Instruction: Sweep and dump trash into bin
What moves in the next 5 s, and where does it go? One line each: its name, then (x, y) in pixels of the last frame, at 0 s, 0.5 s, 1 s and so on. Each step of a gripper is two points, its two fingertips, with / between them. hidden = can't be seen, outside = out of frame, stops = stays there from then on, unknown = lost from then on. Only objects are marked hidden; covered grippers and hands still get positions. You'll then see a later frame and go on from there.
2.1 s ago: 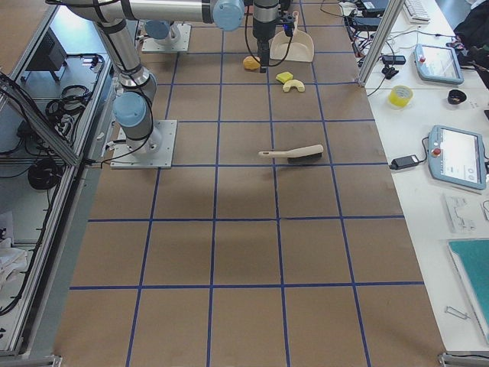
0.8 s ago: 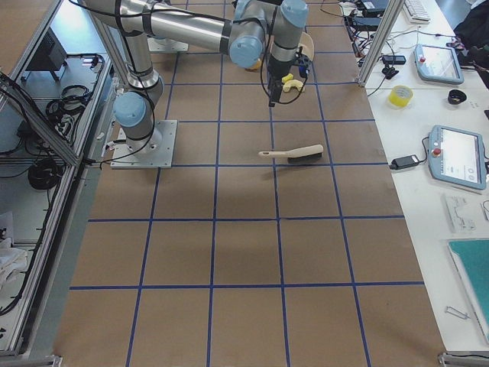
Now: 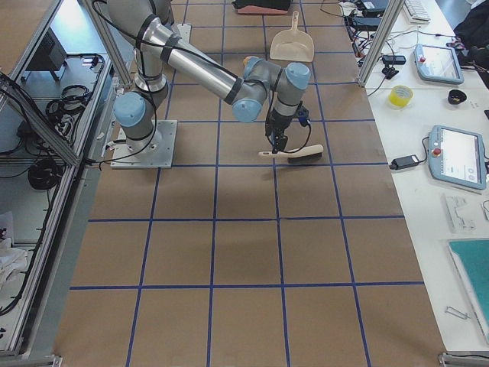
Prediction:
beige hand brush with black bristles: (295, 154) (295, 154) (295, 154) (296, 152) (299, 144) (302, 137) (301, 119) (292, 100) (285, 88) (283, 85) (282, 84)
beige dustpan: (292, 44) (292, 44) (292, 44) (292, 44) (292, 44) (292, 44) (293, 43) (295, 41) (296, 43) (293, 52) (293, 54)
robot's left gripper: outside (281, 5)/(297, 6) (288, 16)/(304, 16) (288, 21)/(303, 21) (287, 22)/(302, 23) (286, 23)/(301, 24) (288, 25)/(299, 25) (292, 22)/(298, 22) (295, 21)/(301, 21) (292, 30)/(298, 30) (292, 33)/(297, 33)
robot's right gripper: (268, 137)/(274, 153) (265, 145)/(274, 161) (266, 149)/(276, 164) (267, 153)/(273, 163) (268, 156)/(271, 160) (275, 147)/(277, 152) (276, 119)/(277, 122) (266, 92)/(266, 95) (260, 85)/(260, 88) (258, 82)/(258, 85) (259, 80)/(258, 84)

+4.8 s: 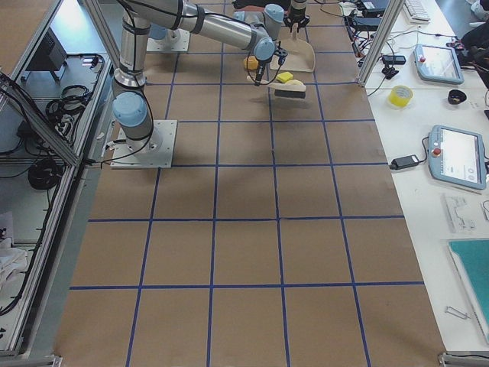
beige hand brush with black bristles: (281, 87) (283, 79) (288, 69) (292, 64) (293, 65) (293, 66) (278, 71) (262, 77) (248, 78) (239, 73) (236, 71)
beige dustpan: (293, 54) (293, 54) (293, 54) (293, 54) (293, 54) (293, 54) (289, 46) (284, 37) (278, 32) (268, 33) (261, 36)
yellow sponge piece: (284, 77) (286, 74) (295, 61) (300, 55) (300, 57) (300, 58) (295, 50) (291, 42) (284, 38) (275, 39) (268, 42)
pale yellow curved peel: (293, 86) (295, 78) (300, 64) (303, 58) (304, 58) (304, 59) (300, 52) (297, 44) (290, 39) (281, 40) (274, 42)
robot's left gripper: (292, 32)/(297, 33) (292, 33)/(297, 34) (292, 33)/(297, 34) (292, 34)/(297, 34) (292, 34)/(297, 34) (291, 34)/(297, 34) (289, 31)/(295, 31) (285, 19)/(291, 19) (276, 14)/(282, 15) (267, 15)/(272, 16) (259, 18)/(265, 19)
robot's right gripper: (258, 83)/(257, 86) (261, 76)/(261, 80) (267, 59)/(267, 63) (270, 56)/(269, 60) (271, 64)/(272, 67) (270, 67)/(271, 70) (257, 70)/(258, 73) (240, 74)/(239, 77) (225, 69)/(223, 71) (217, 62)/(214, 65) (215, 60)/(213, 63)

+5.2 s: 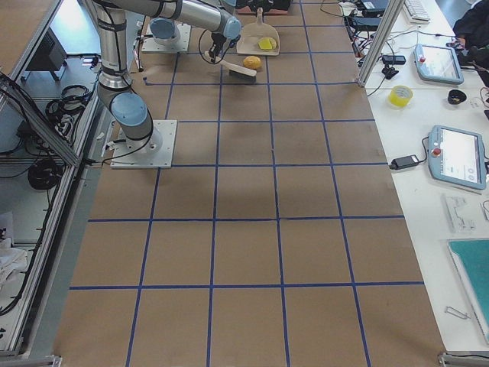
beige hand brush with black bristles: (235, 70) (241, 64) (247, 58) (253, 53) (256, 50) (258, 53) (260, 59) (269, 78) (283, 109) (298, 141) (300, 152)
beige dustpan: (258, 37) (258, 41) (258, 44) (258, 44) (258, 44) (258, 45) (258, 46) (263, 38) (272, 23) (282, 7) hidden
orange bread roll: (252, 63) (253, 59) (253, 54) (249, 47) (247, 45) (247, 47) (249, 49) (253, 42) (262, 26) (270, 10) hidden
yellow sponge piece: (265, 44) (265, 47) (264, 49) (261, 45) (259, 44) (259, 45) (260, 47) (265, 39) (274, 23) (283, 7) hidden
pale yellow curved peel: (270, 43) (270, 46) (270, 48) (268, 46) (266, 46) (266, 47) (267, 48) (272, 40) (282, 24) (291, 8) hidden
robot's left gripper: (258, 17)/(263, 18) (256, 19)/(261, 19) (255, 24)/(261, 23) (255, 24)/(261, 24) (256, 24)/(261, 24) (255, 25)/(261, 25) (255, 25)/(261, 25) (257, 24)/(262, 24) (266, 12)/(271, 12) outside outside
robot's right gripper: (215, 60)/(213, 62) (219, 59)/(217, 62) (226, 54)/(225, 57) (230, 49)/(229, 53) (233, 47)/(232, 50) (234, 53)/(234, 57) (235, 59)/(235, 62) (243, 65)/(243, 68) (260, 96)/(260, 99) (272, 138)/(272, 143) (273, 155)/(274, 160)

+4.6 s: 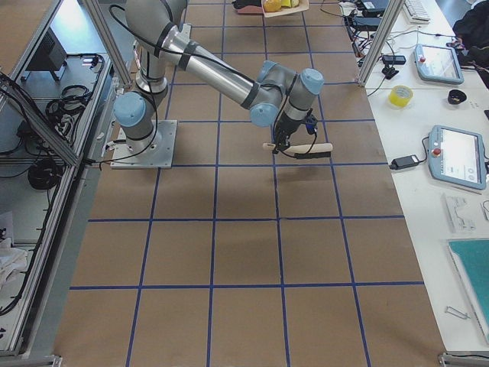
beige hand brush with black bristles: (302, 150) (299, 153) (296, 156) stops
robot's right gripper: (273, 148)/(274, 153) (272, 156)/(273, 160) (268, 154)/(269, 159) (266, 154)/(267, 159) (268, 152)/(269, 162) (271, 146)/(273, 163) (281, 132)/(284, 148) (285, 87)/(289, 103) (279, 53)/(281, 67) (272, 47)/(272, 62) (270, 49)/(269, 64)

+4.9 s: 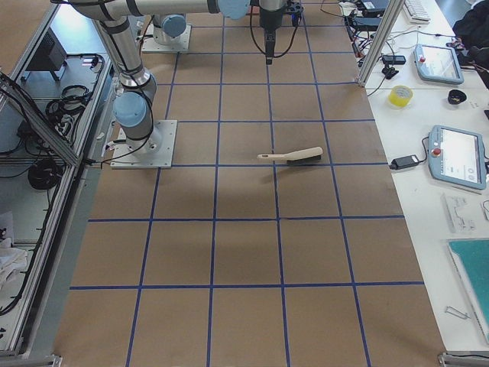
beige dustpan: hidden hidden (296, 21) (296, 32) (296, 39) (296, 41) (297, 42) stops
robot's left gripper: outside outside (295, 7)/(301, 7) (293, 20)/(299, 20) (292, 24)/(298, 24) (293, 26)/(298, 26) (294, 27)/(300, 27) (294, 28)/(299, 28) (292, 27)/(298, 27) (291, 25)/(299, 25) (288, 17)/(297, 18)
robot's right gripper: (270, 49)/(269, 64) (272, 45)/(271, 61) (273, 43)/(272, 58) (270, 43)/(270, 58) (269, 44)/(268, 59) (267, 45)/(266, 60) (266, 45)/(265, 60) (259, 48)/(258, 63) (260, 51)/(259, 67) (260, 52)/(259, 67) (268, 54)/(267, 69)

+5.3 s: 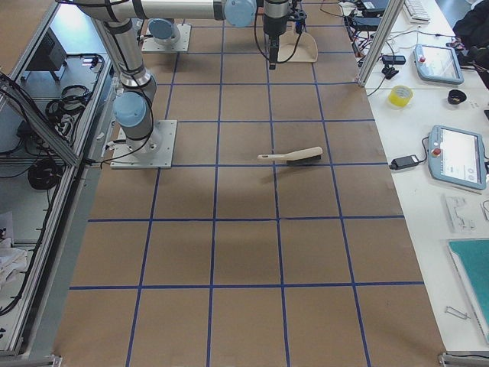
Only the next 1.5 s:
robot's left gripper: (287, 6)/(296, 9) outside outside/(277, 2) outside

